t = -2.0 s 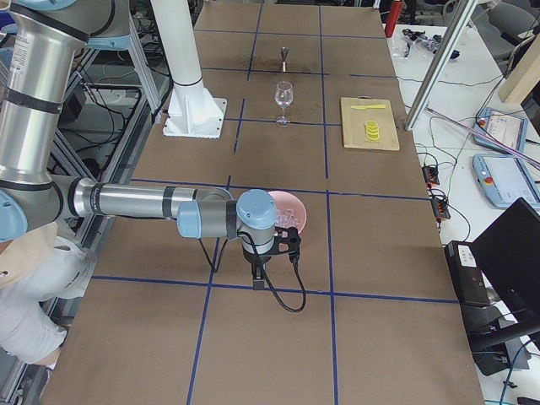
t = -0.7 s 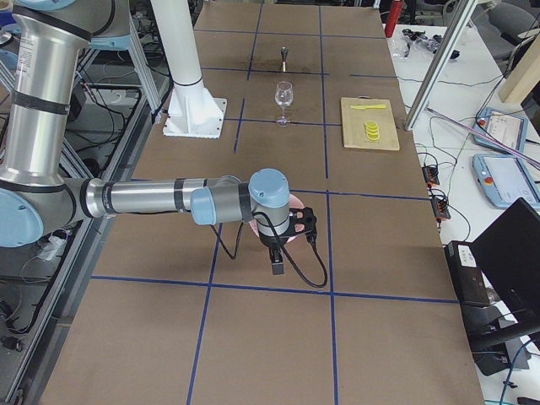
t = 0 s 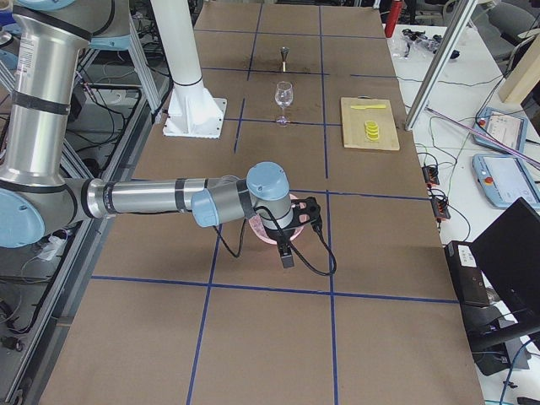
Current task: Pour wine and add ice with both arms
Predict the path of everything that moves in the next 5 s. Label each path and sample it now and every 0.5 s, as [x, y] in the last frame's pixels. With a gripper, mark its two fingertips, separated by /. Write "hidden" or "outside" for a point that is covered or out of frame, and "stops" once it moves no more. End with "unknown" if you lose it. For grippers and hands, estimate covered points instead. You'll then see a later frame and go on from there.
robot's left gripper: outside outside outside [312, 7]/[305, 13] [305, 26]/[300, 33] [295, 37]/[290, 46] [287, 46]/[283, 55] [285, 53]/[281, 62] [285, 59]/[282, 67] [286, 59]/[284, 66] [287, 61]/[286, 65]

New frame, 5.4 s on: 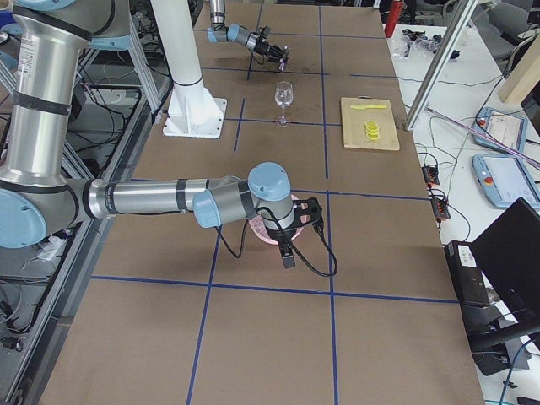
steel jigger: [283, 58] [284, 54] [285, 51] [286, 49] [288, 54] [290, 58] [290, 64] [289, 67] [288, 70] stops
robot's left gripper: [287, 62]/[286, 64] [287, 61]/[286, 62] [287, 53]/[286, 55] [288, 54]/[287, 56] [291, 57]/[289, 59] [295, 63]/[293, 66] [295, 70]/[293, 73] [294, 72]/[292, 76] [294, 76]/[292, 80] stops

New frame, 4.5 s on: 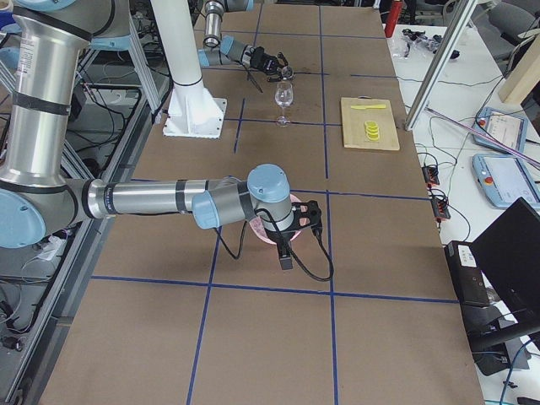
steel jigger: [287, 73] [287, 73] [288, 71] [289, 70] [290, 68] [290, 68] [290, 67] [289, 64] [288, 57] [287, 49] [285, 41]
robot's left gripper: [294, 76]/[292, 81] [294, 76]/[292, 80] [295, 73]/[293, 78] [296, 70]/[295, 75] [296, 69]/[295, 73] [297, 69]/[295, 73] [297, 68]/[295, 72] [296, 65]/[295, 70] [295, 57]/[294, 62] [295, 52]/[293, 57] [292, 44]/[291, 48]

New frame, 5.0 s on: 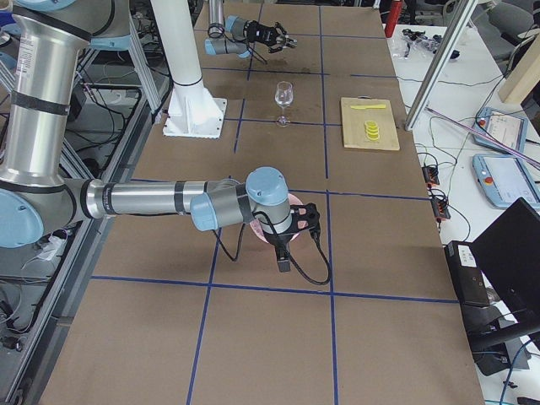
steel jigger: [285, 40] [284, 37] [282, 33] [281, 30] [281, 35] [280, 40] [280, 45] [280, 50] [280, 55] stops
robot's left gripper: [292, 43]/[291, 48] [288, 30]/[287, 34] [287, 29]/[286, 33] [286, 35]/[283, 38] [285, 40]/[283, 43] [285, 44]/[283, 47] [283, 51]/[282, 52] [283, 56]/[281, 57] [283, 61]/[282, 62] stops

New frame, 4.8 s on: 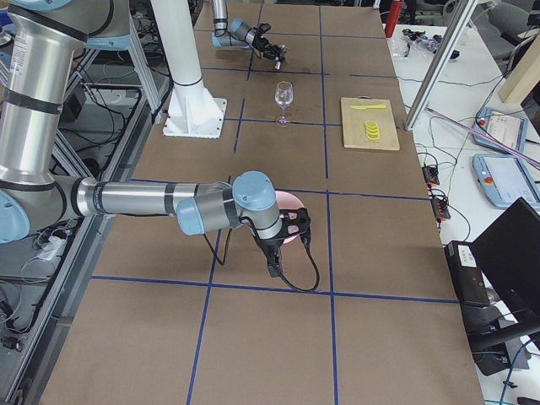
robot's left gripper: [283, 62]/[282, 64] [283, 63]/[282, 64] [283, 63]/[282, 64] [283, 63]/[282, 64] [283, 63]/[281, 65] [283, 63]/[281, 65] [284, 61]/[279, 65] [284, 58]/[277, 65] [285, 54]/[278, 60] [286, 49]/[278, 55] [287, 42]/[279, 48]

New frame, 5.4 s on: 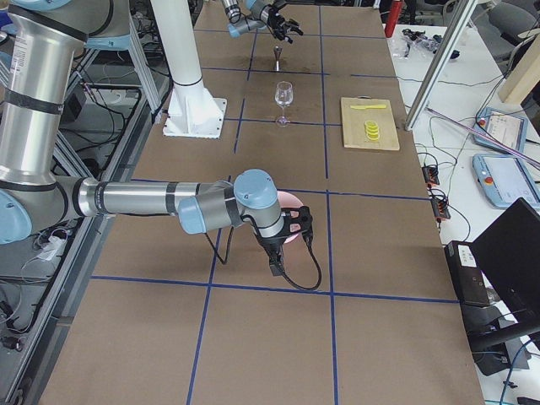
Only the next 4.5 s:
robot's left gripper: [302, 37]/[292, 45] [329, 25]/[319, 34] [334, 7]/[326, 17] outside/[317, 2] outside/[301, 4] outside outside stops
robot's right gripper: [279, 242]/[281, 271] [279, 242]/[281, 271] [278, 243]/[280, 271] [277, 244]/[279, 272] [276, 243]/[279, 272] [277, 241]/[280, 270] [279, 229]/[282, 257] [284, 206]/[285, 231] [284, 196]/[283, 218] [280, 205]/[279, 223]

